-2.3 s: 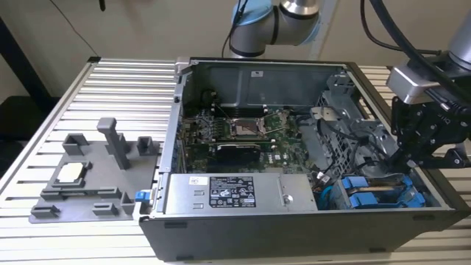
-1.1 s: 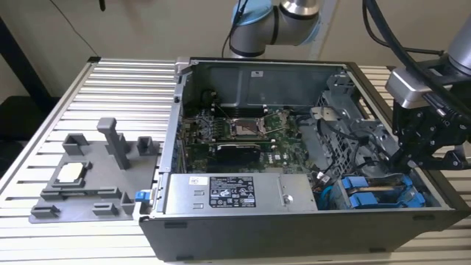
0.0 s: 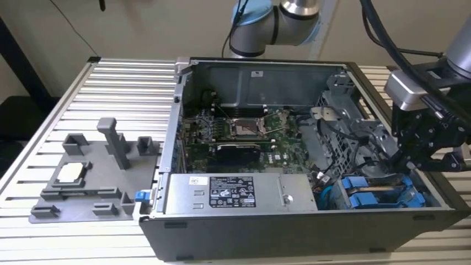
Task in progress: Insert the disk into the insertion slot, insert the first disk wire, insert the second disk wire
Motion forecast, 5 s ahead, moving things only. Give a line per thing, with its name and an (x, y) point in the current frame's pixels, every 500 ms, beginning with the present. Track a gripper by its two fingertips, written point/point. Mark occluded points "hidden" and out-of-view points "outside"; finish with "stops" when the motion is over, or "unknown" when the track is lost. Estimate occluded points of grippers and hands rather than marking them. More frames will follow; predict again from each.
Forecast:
gripper: (394, 166)/(397, 171) (393, 168)/(396, 173) (392, 169)/(395, 174) (392, 170)/(395, 175) (392, 172)/(395, 177) (391, 173)/(394, 177) stops

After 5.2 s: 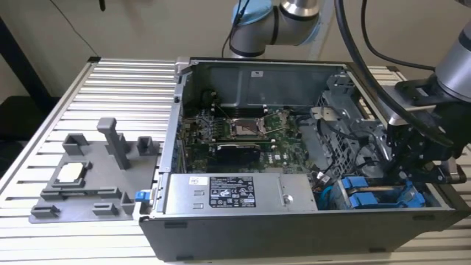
gripper: (388, 175)/(391, 180) (387, 175)/(391, 180) (388, 172)/(393, 180) (392, 167)/(398, 176) (399, 160)/(405, 168) (406, 152)/(412, 161) (412, 147)/(418, 156) (412, 147)/(418, 156) (409, 143)/(416, 152) (405, 138)/(411, 147) (401, 134)/(407, 143)

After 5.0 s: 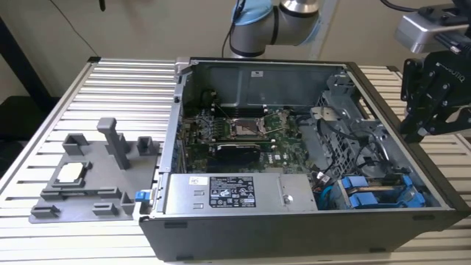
gripper: (401, 134)/(407, 143) (398, 133)/(404, 141) (391, 132)/(397, 140) (384, 132)/(389, 140) (378, 133)/(383, 141) (372, 133)/(377, 141) (366, 134)/(371, 142) (361, 135)/(366, 143) (357, 136)/(362, 144) stops

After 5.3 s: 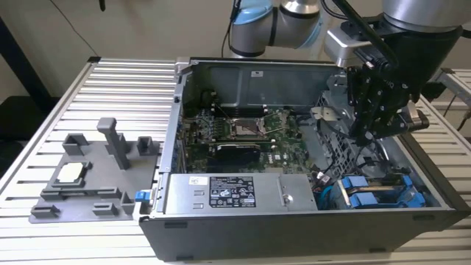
black disk power cable: (336, 133) (336, 133) (336, 133) (337, 133) (337, 133) (337, 133) (337, 133) (338, 134) (340, 135) (344, 137) (347, 140)
gripper: (355, 138)/(360, 146) (354, 140)/(360, 148) (355, 141)/(361, 149) (355, 141)/(361, 149) (357, 144)/(359, 147) (357, 144)/(359, 147) (357, 144)/(359, 147) (358, 145)/(360, 149) (362, 149)/(364, 153) (367, 154)/(369, 158) (372, 160)/(375, 163)

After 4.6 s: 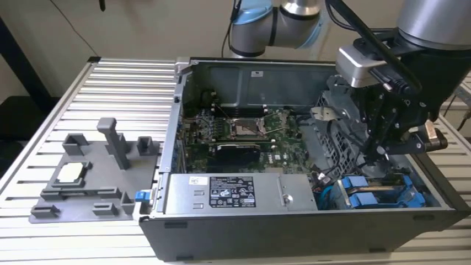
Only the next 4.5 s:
black disk power cable: (344, 138) (348, 140) (350, 142) (352, 144) (350, 142) (349, 140) stops
gripper: (368, 155)/(370, 159) (373, 161)/(376, 164) (379, 166)/(382, 170) (380, 167)/(383, 171) (378, 164)/(381, 168) (374, 156)/(376, 160) (373, 154)/(375, 158) (371, 154)/(373, 158) (372, 154)/(374, 158) (376, 154)/(379, 158)

